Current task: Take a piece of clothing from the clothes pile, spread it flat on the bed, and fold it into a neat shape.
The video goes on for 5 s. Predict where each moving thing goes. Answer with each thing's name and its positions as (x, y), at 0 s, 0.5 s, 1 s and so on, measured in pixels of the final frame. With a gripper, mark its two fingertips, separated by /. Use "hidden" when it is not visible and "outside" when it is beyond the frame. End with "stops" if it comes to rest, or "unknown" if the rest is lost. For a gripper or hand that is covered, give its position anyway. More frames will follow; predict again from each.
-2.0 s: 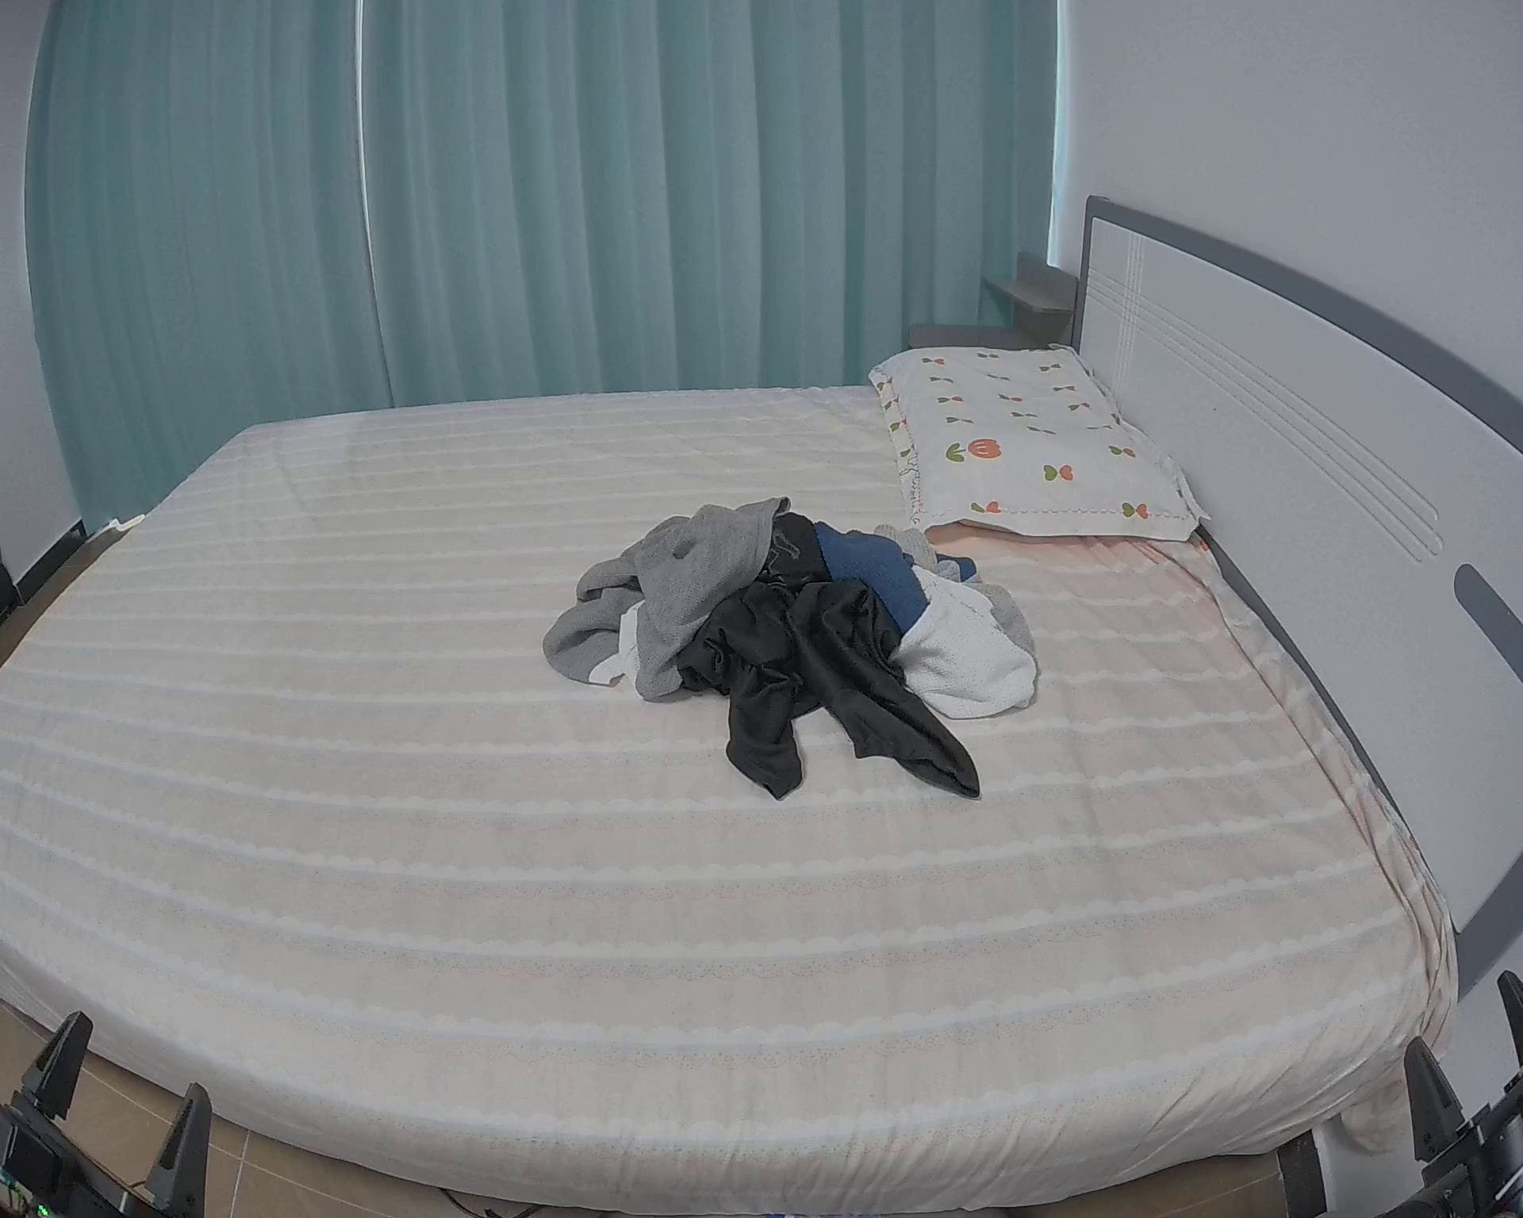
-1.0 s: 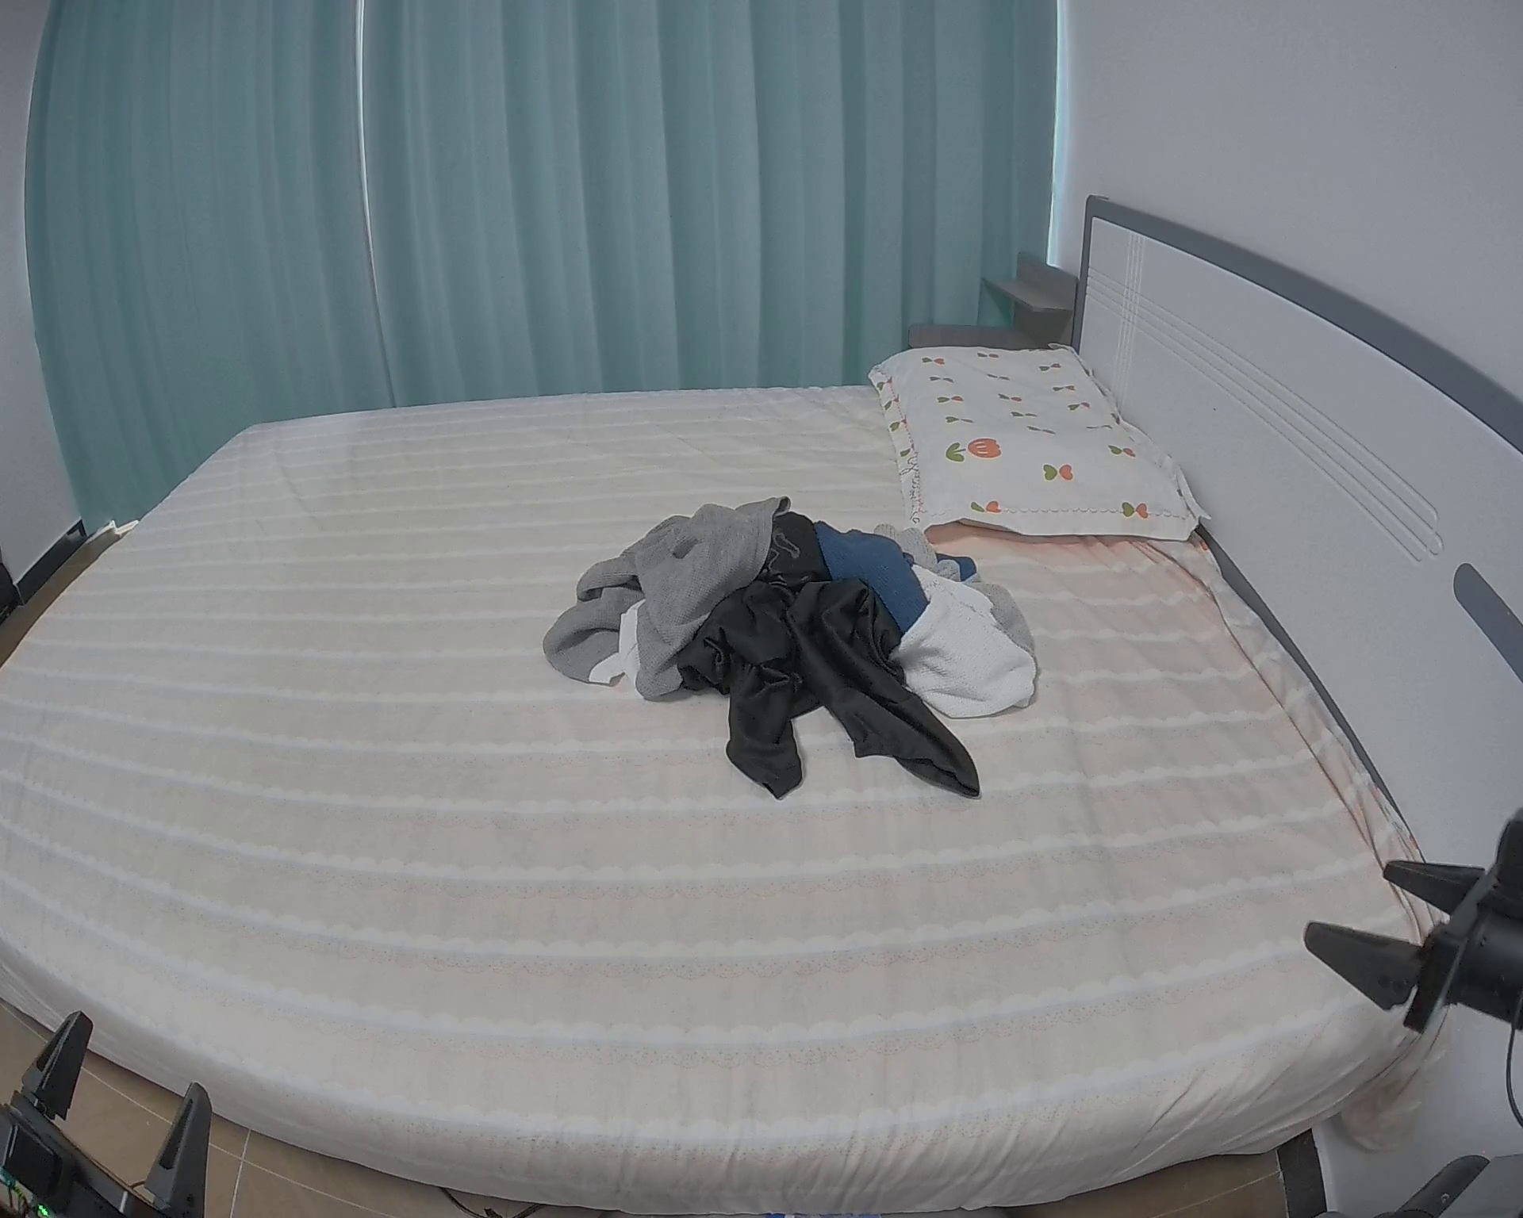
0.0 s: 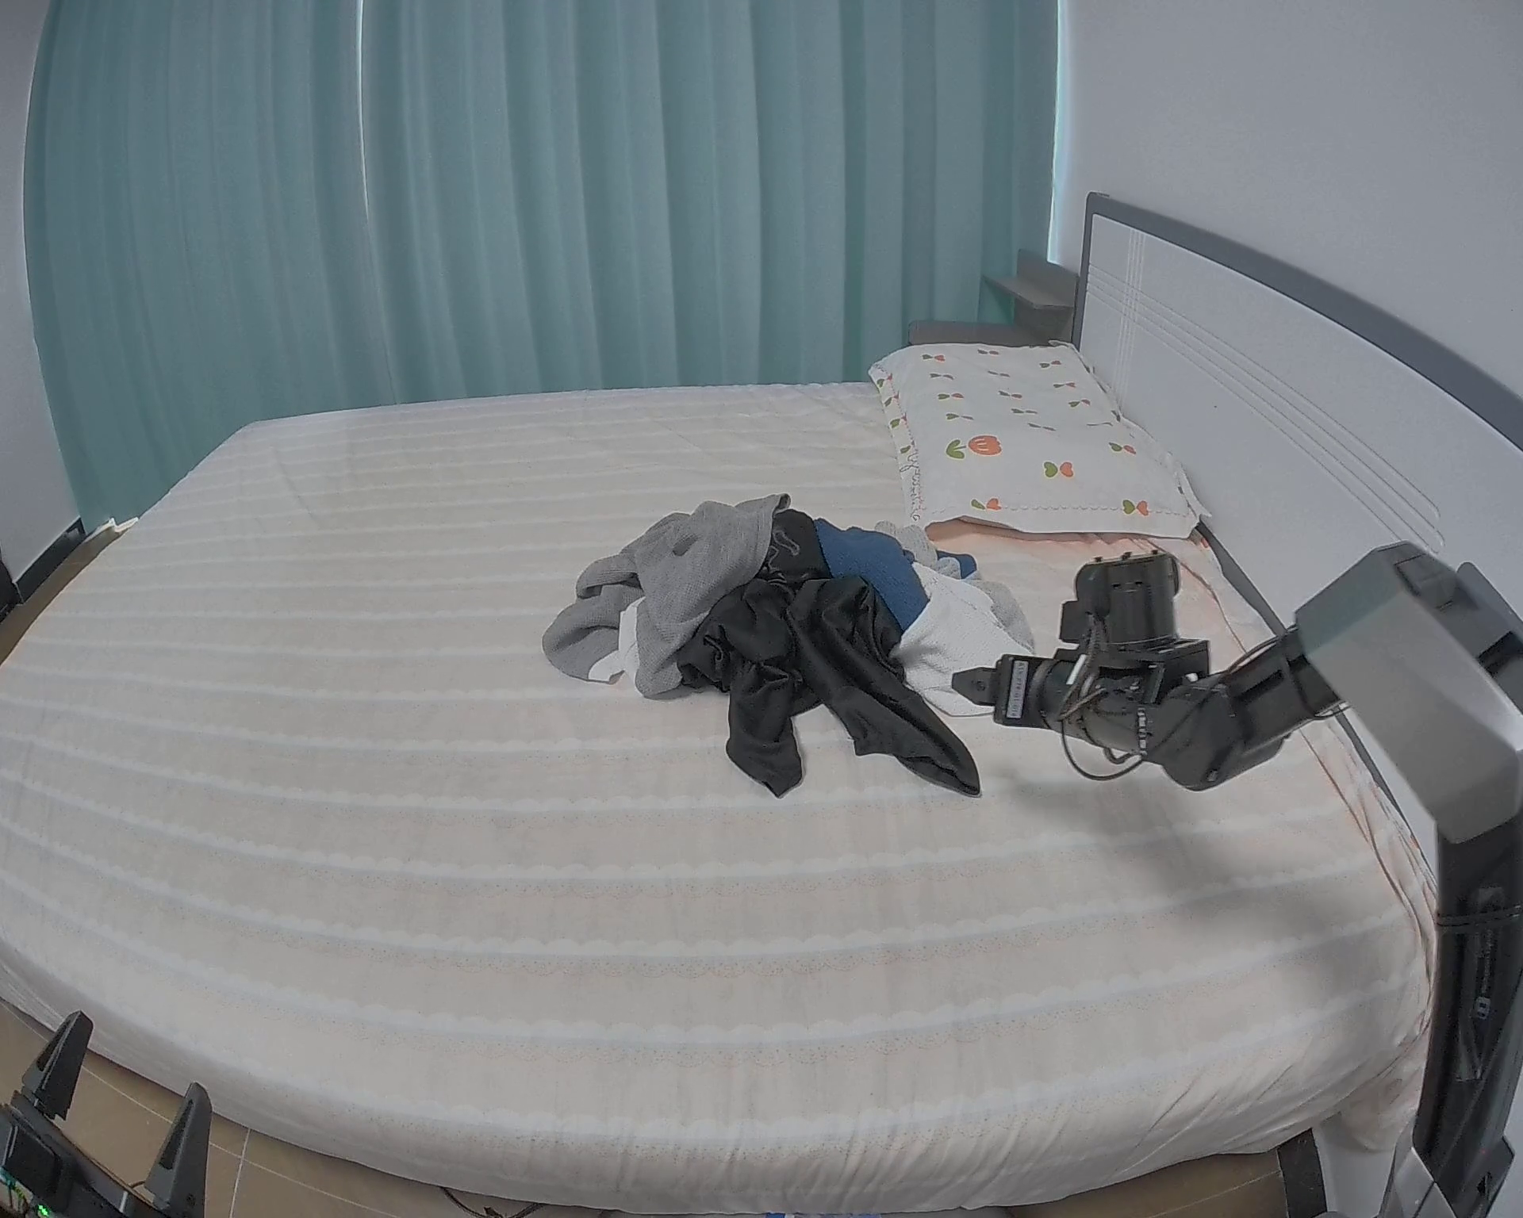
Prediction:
black T-shirt: (814, 666) (814, 666) (814, 666) (819, 678) (828, 693) (839, 710) (851, 721) (869, 712) (891, 693) (910, 670) (924, 650)
robot's left gripper: (89, 1019)/(200, 1089) (89, 1019)/(199, 1088) (89, 1019)/(200, 1089) (89, 1019)/(200, 1089) (89, 1019)/(200, 1089) (84, 1013)/(202, 1091) outside/(53, 944) (187, 792)/(284, 823) (484, 838)/(616, 867) (649, 872)/(778, 888) (692, 857)/(812, 866)
robot's right gripper: (953, 670)/(1046, 681) (905, 730)/(984, 742) (934, 733)/(940, 735) (955, 767)/(961, 770) (991, 725)/(997, 727) (996, 766)/(1002, 767) (1010, 703)/(1016, 704) (1018, 613)/(1024, 615) (1030, 534)/(1036, 536) (1039, 421)/(1045, 424) (1037, 367)/(1042, 371)

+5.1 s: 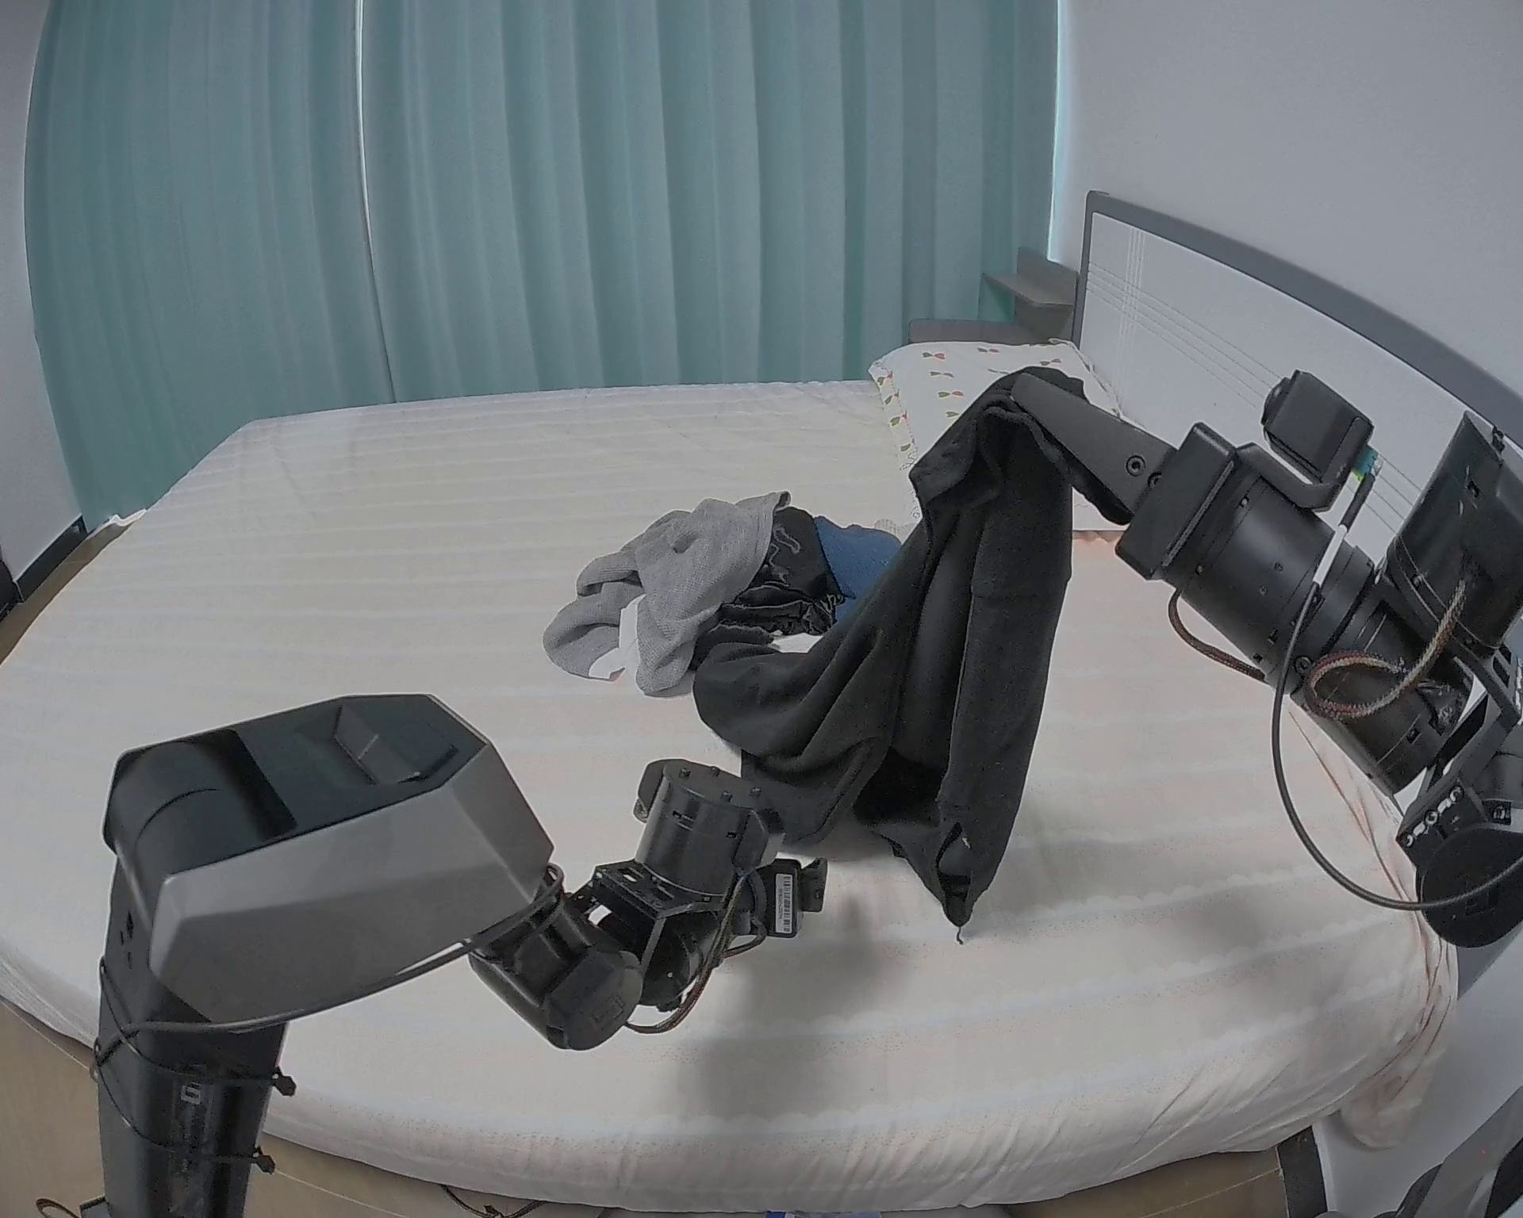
black T-shirt: (926, 647) (928, 655) (915, 707) (880, 779) (876, 773) (863, 807) (860, 817) (866, 806) stops
robot's left gripper: (697, 851)/(816, 858) (713, 824)/(806, 820) (707, 832)/(713, 830) (588, 682)/(595, 678) (537, 714)/(543, 709) (542, 749)/(548, 744) (542, 758)/(547, 752) (540, 751)/(545, 745) (535, 747)/(540, 741) (531, 740)/(536, 735) (520, 730)/(526, 725)
robot's right gripper: (1038, 362)/(1044, 366) (1052, 358)/(1058, 363) (1061, 429)/(1067, 433) (1031, 514)/(1038, 517) (1078, 545)/(1085, 549) (1066, 612)/(1072, 615) (1060, 628)/(1067, 631) (1057, 629)/(1064, 632) (1056, 623)/(1062, 626) stops

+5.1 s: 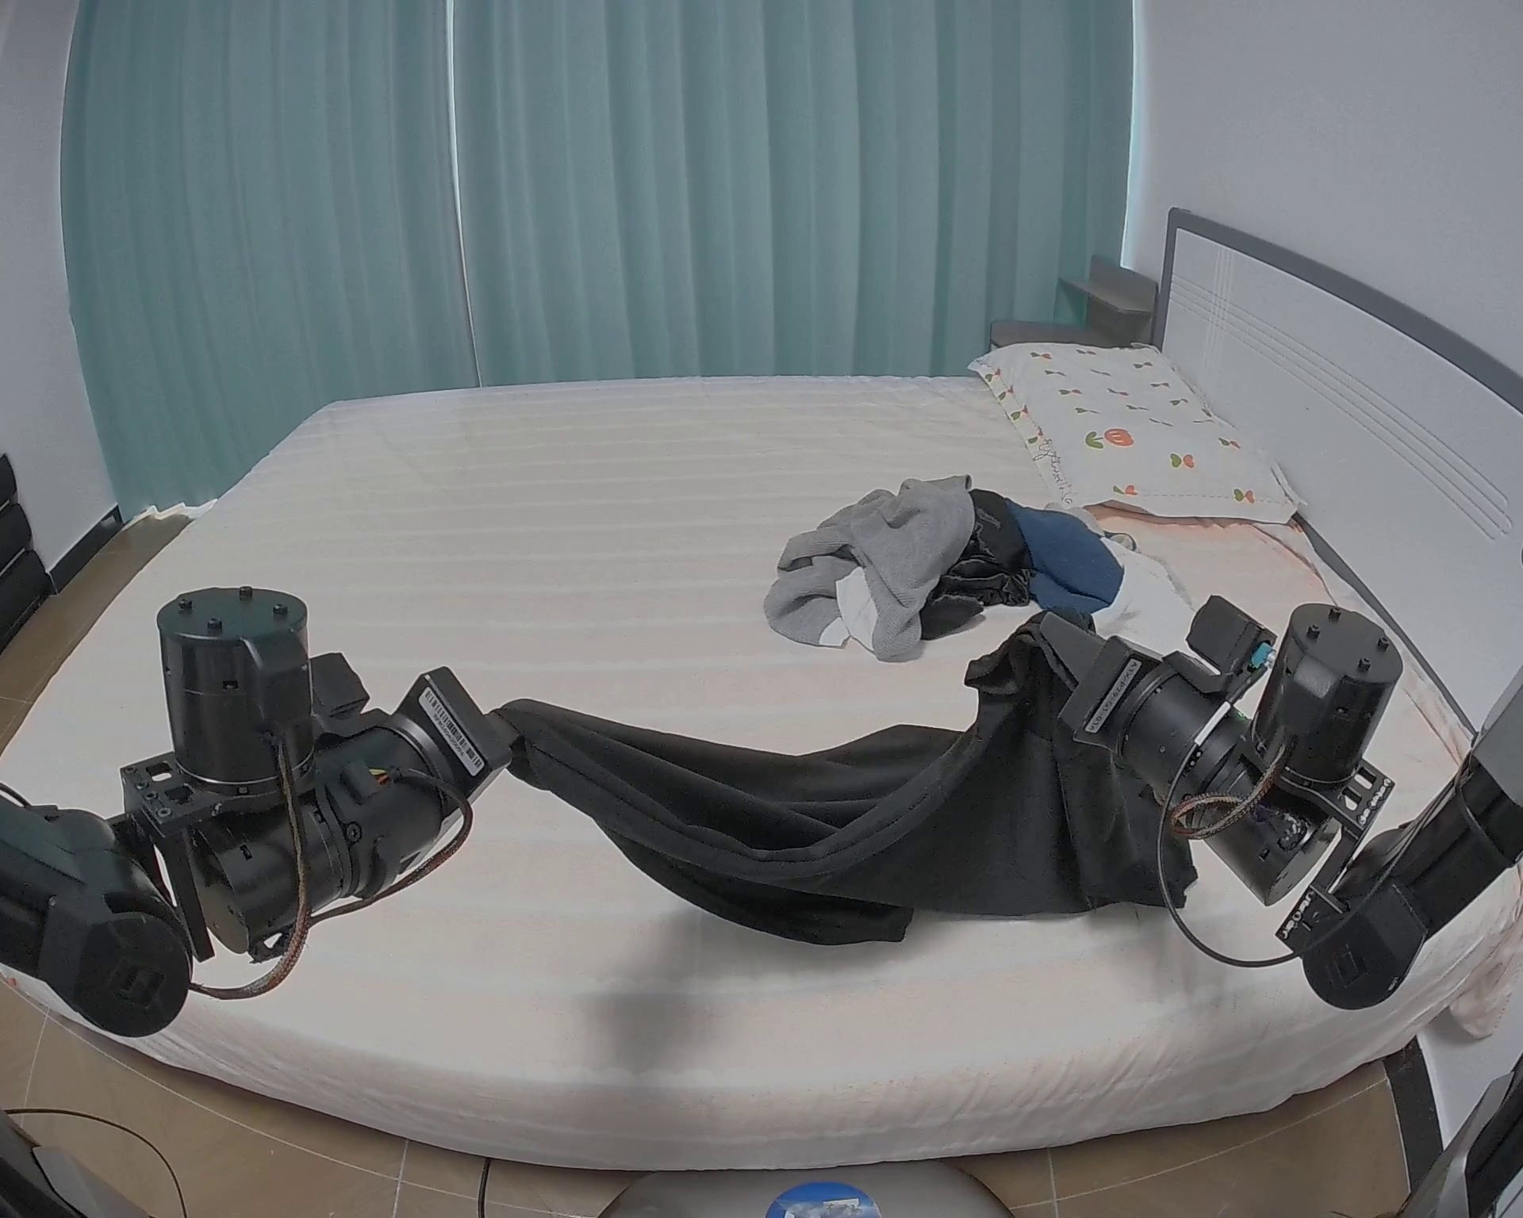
black T-shirt: (876, 804) (869, 815) (862, 826) (857, 836) (860, 840) (855, 821) (844, 785) (833, 749) (889, 669) (928, 655) (915, 758)
robot's left gripper: (519, 729)/(525, 723) (507, 727)/(512, 722) (477, 711)/(482, 705) (473, 700)/(478, 694) (470, 701)/(475, 696) (475, 714)/(481, 709) (467, 727)/(473, 722) (405, 661)/(411, 656) (368, 456)/(375, 448) (454, 477)/(462, 471) (537, 571)/(543, 566)
robot's right gripper: (1058, 609)/(1065, 612) (1061, 601)/(1068, 604) (1051, 608)/(1058, 611) (1073, 578)/(1080, 581) (1133, 609)/(1139, 612) (1163, 632)/(1170, 635) (1203, 632)/(1209, 635) (1336, 518)/(1341, 523) (1439, 120)/(1443, 130) (1257, 159)/(1263, 167) (1150, 310)/(1156, 316)

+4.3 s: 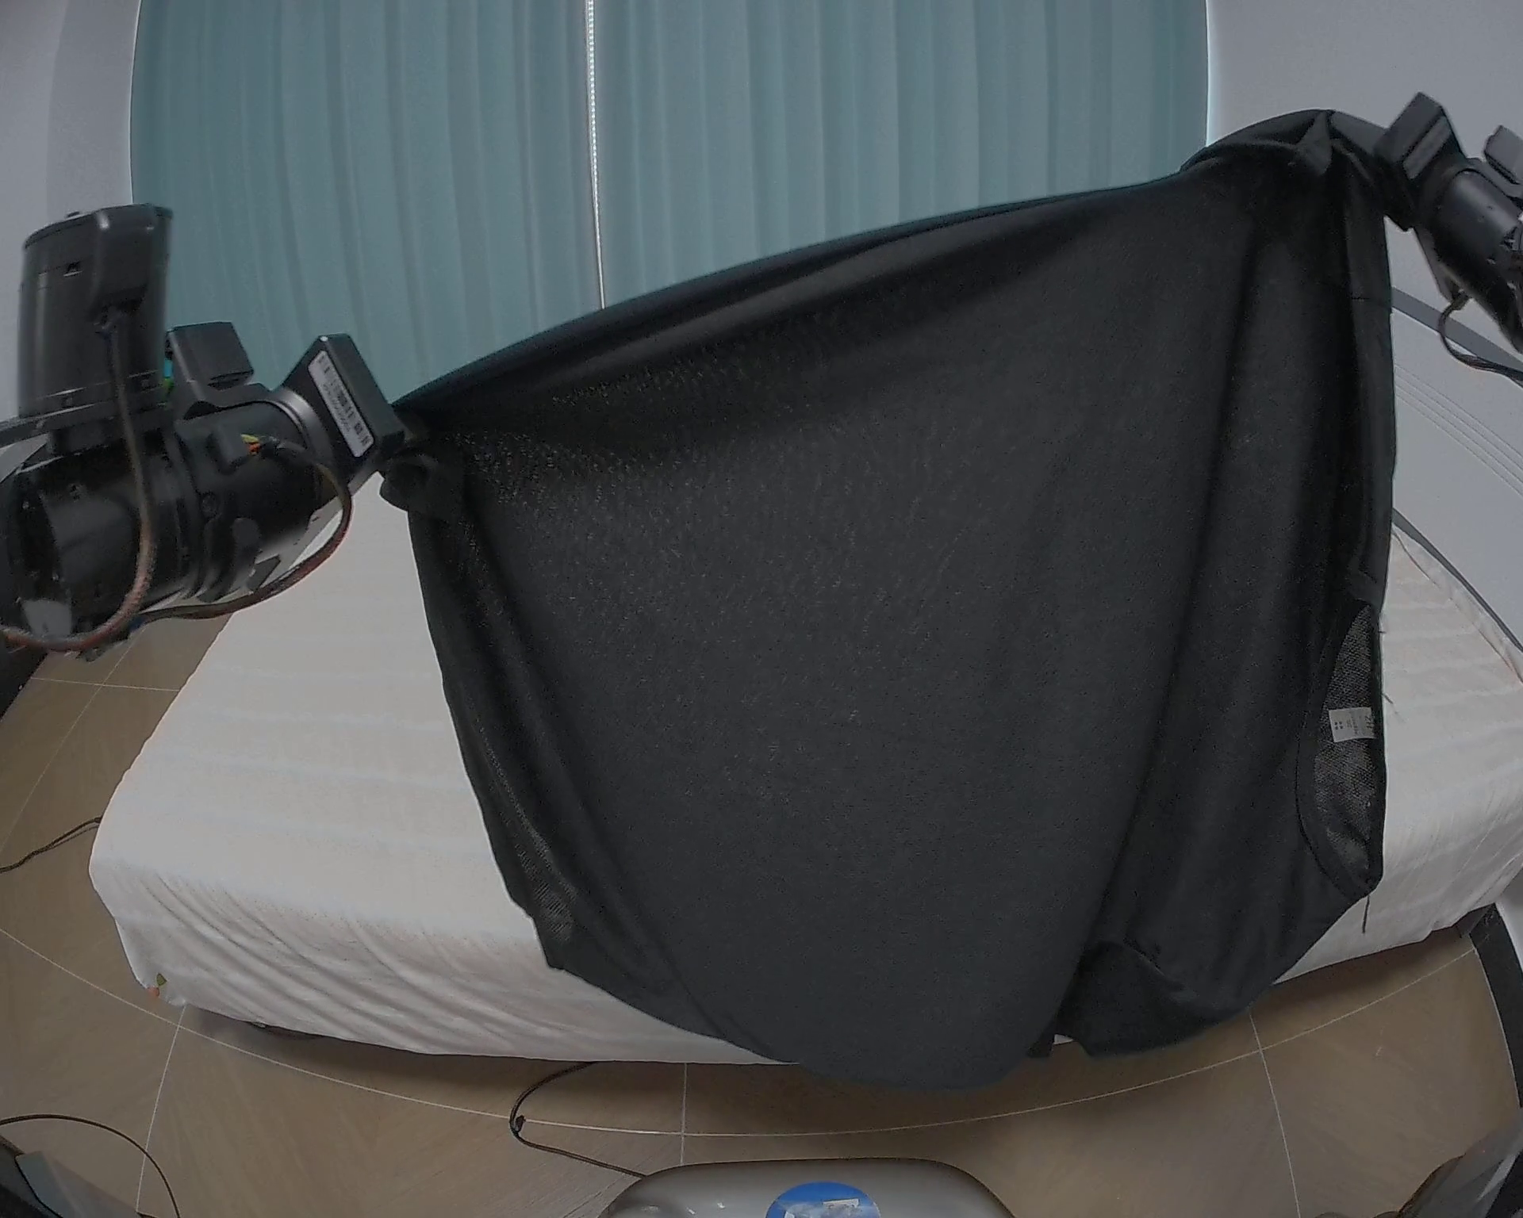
black T-shirt: (933, 614) (920, 717) (907, 820) (898, 896) (892, 930) stops
robot's left gripper: (418, 449)/(426, 442) (505, 534)/(512, 529) (571, 620)/(577, 616) (608, 684)/(614, 679) (560, 785)/(639, 724) (541, 800)/(614, 725) (542, 838)/(604, 752) (538, 861)/(596, 772) stops
robot's right gripper: (1317, 133)/(1323, 141) (1182, 245)/(1189, 251) (1115, 393)/(1122, 398) (1067, 522)/(1081, 530) (1036, 630)/(1113, 669) (1076, 640)/(1141, 695) (1055, 716)/(1126, 761) (1044, 746)/(1126, 765) (1070, 763)/(1088, 764) (1125, 721)/(1130, 721) (1143, 706)/(1147, 708)

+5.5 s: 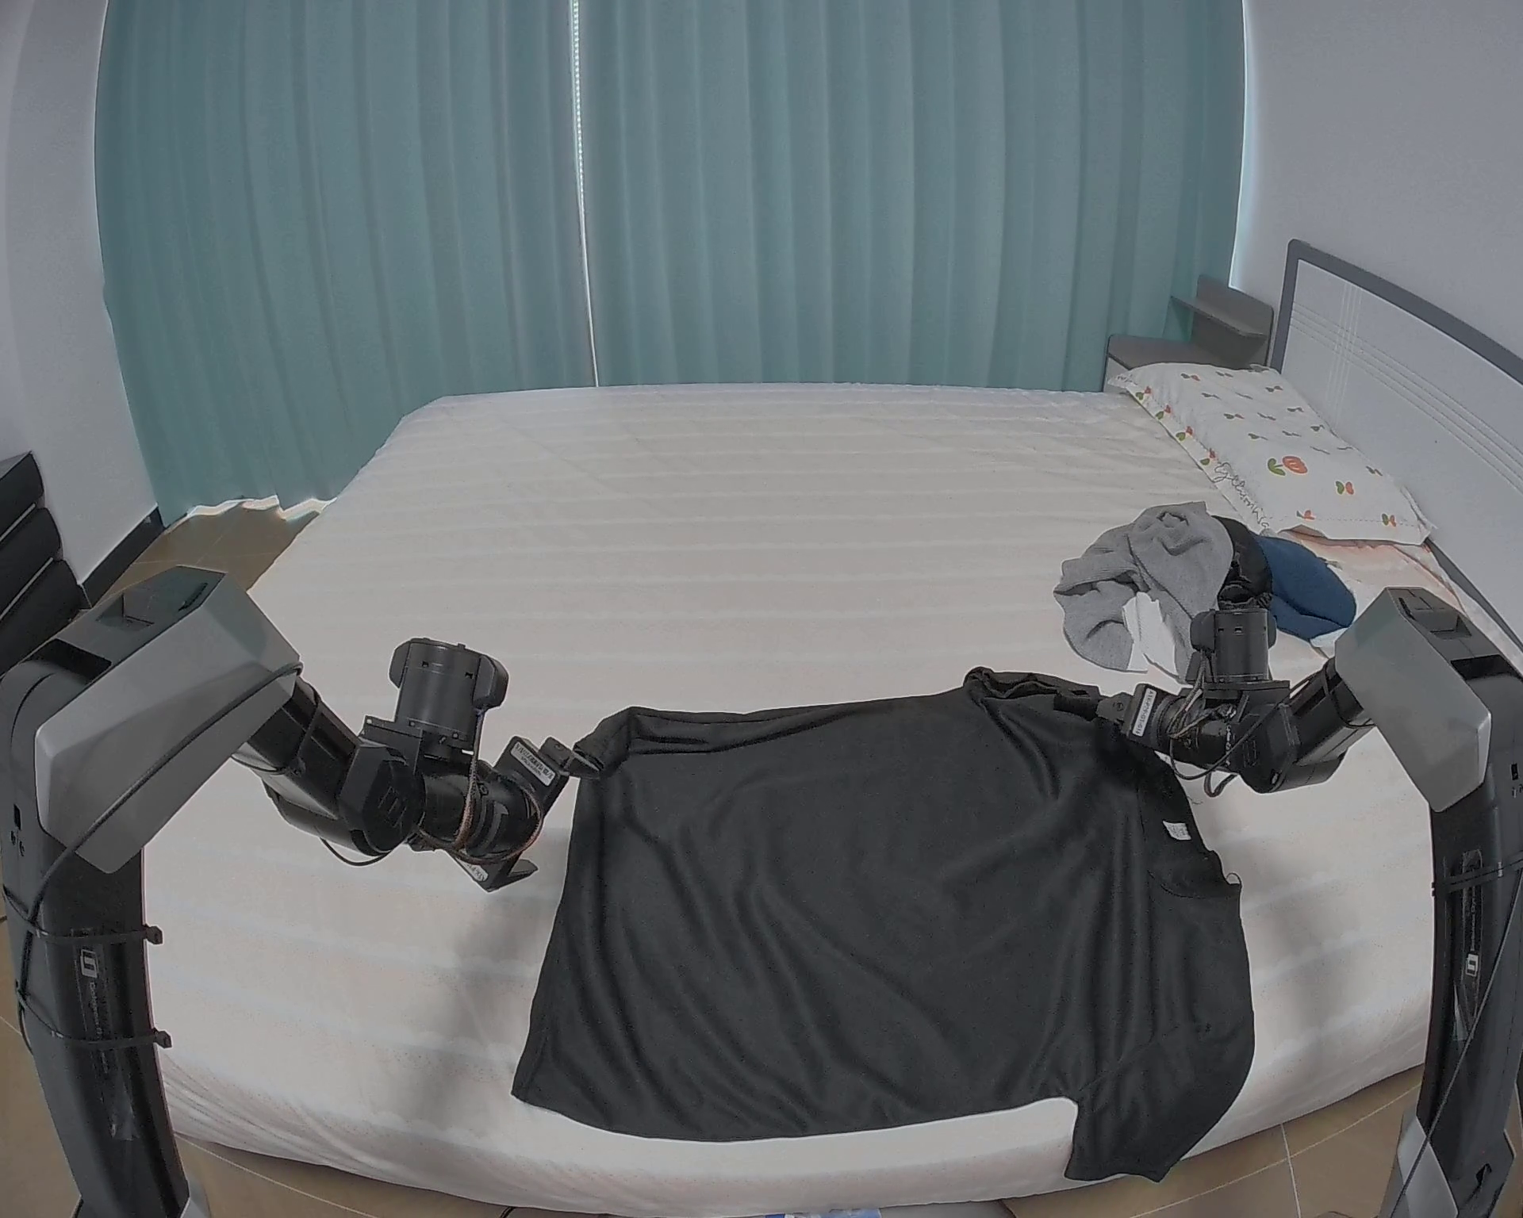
black T-shirt: (899, 918) (899, 905) (897, 874) (892, 847) (819, 849) (802, 852) (804, 804) stops
robot's left gripper: (533, 865)/(591, 777) (521, 881)/(583, 789) (525, 912)/(591, 821) (532, 923)/(599, 830) (524, 922)/(593, 830) (506, 926)/(576, 832) (480, 942)/(550, 857) (445, 941)/(512, 864) (444, 931)/(498, 879) (455, 916)/(460, 911) (449, 919)/(453, 915)
robot's right gripper: (1105, 700)/(1178, 730) (1114, 718)/(1181, 772) (1145, 739)/(1203, 812) (1140, 769)/(1202, 837) (1145, 769)/(1209, 833) (1146, 800)/(1216, 851) (1151, 835)/(1221, 883) (1136, 853)/(1207, 898) (1130, 862)/(1201, 906) (1101, 878)/(1175, 915) (1057, 883)/(1129, 911)

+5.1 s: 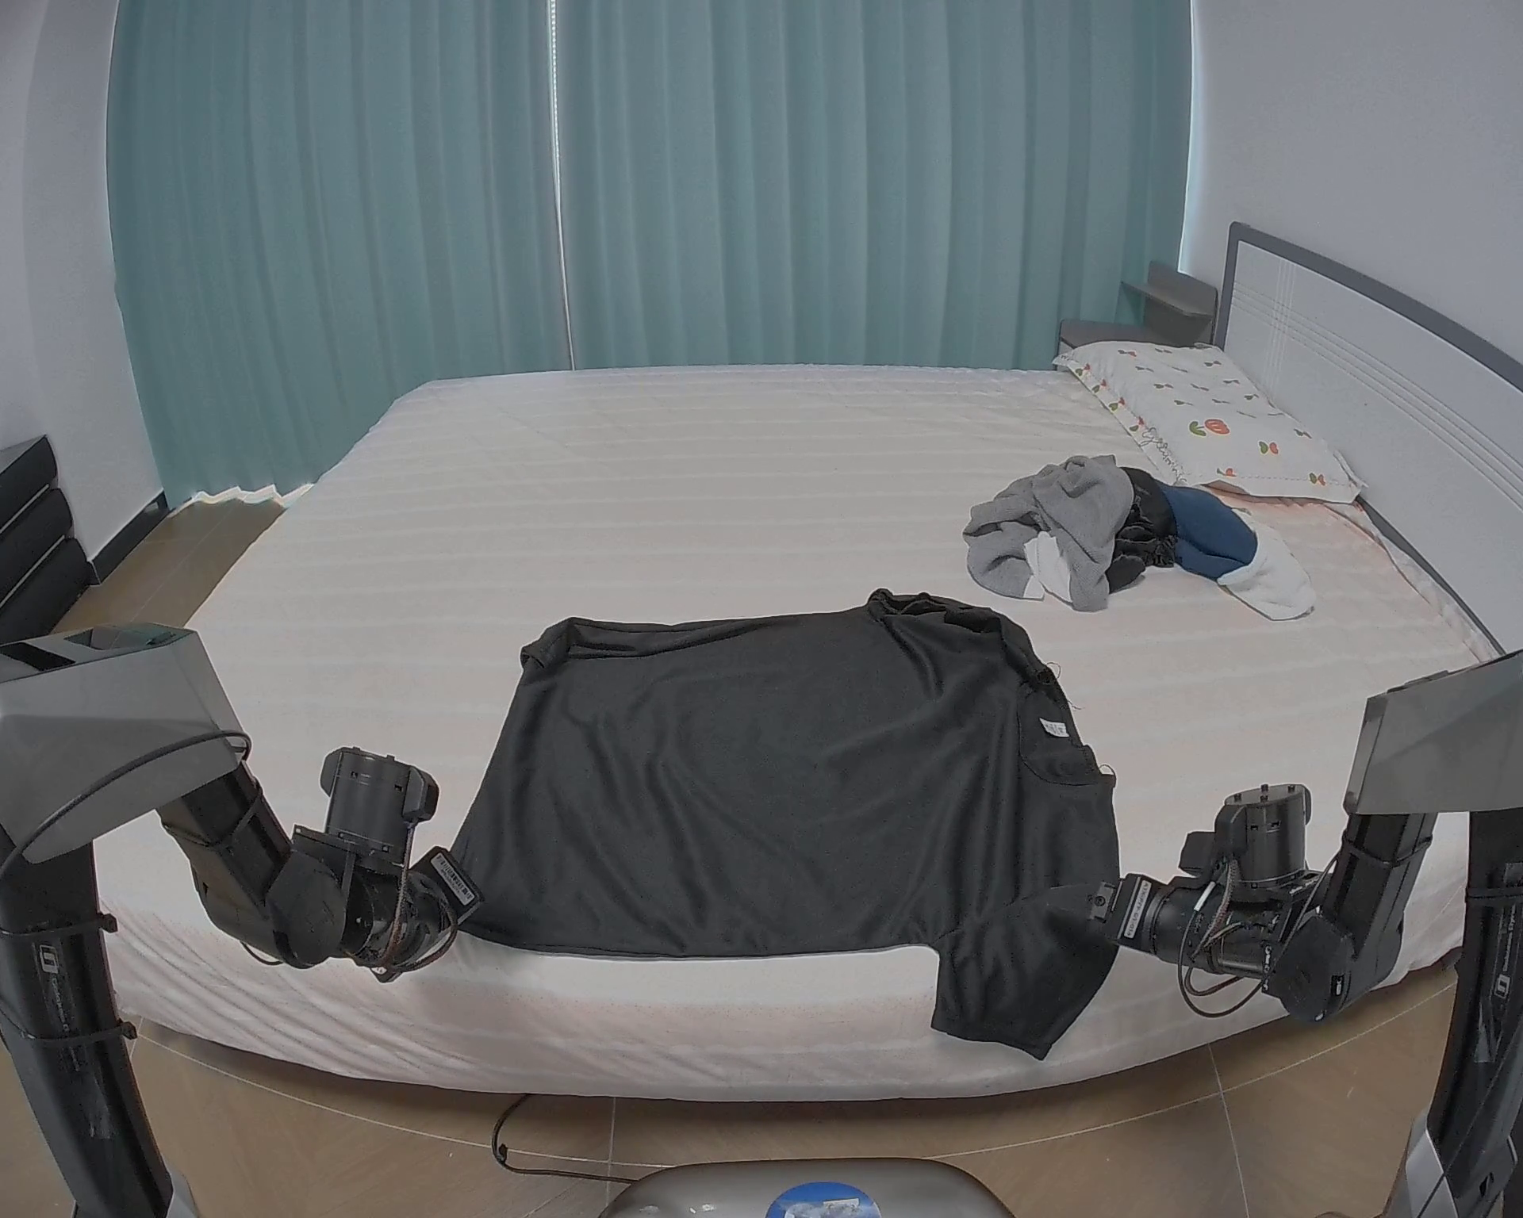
black T-shirt: (804, 792) (804, 792) (806, 795) (810, 804) (811, 815) (810, 821) (812, 845) (814, 906) (814, 914) (814, 923) (814, 930)
robot's left gripper: (449, 919)/(453, 915) (449, 919)/(453, 916) (445, 932)/(450, 929) (441, 965)/(446, 962) (436, 971)/(449, 965) (398, 936)/(486, 875) (404, 909)/(485, 839) (408, 904)/(488, 832) (435, 829)/(504, 747) (507, 792)/(573, 718) (535, 789)/(598, 717)
robot's right gripper: (1054, 888)/(1126, 915) (1057, 894)/(1129, 921) (1110, 920)/(1114, 921) (1147, 945)/(1150, 946) (1145, 957)/(1155, 958) (1122, 862)/(1191, 895) (1113, 828)/(1181, 864) (1112, 830)/(1180, 867) (1110, 835)/(1178, 871) (1107, 848)/(1177, 885) (1104, 858)/(1173, 894)

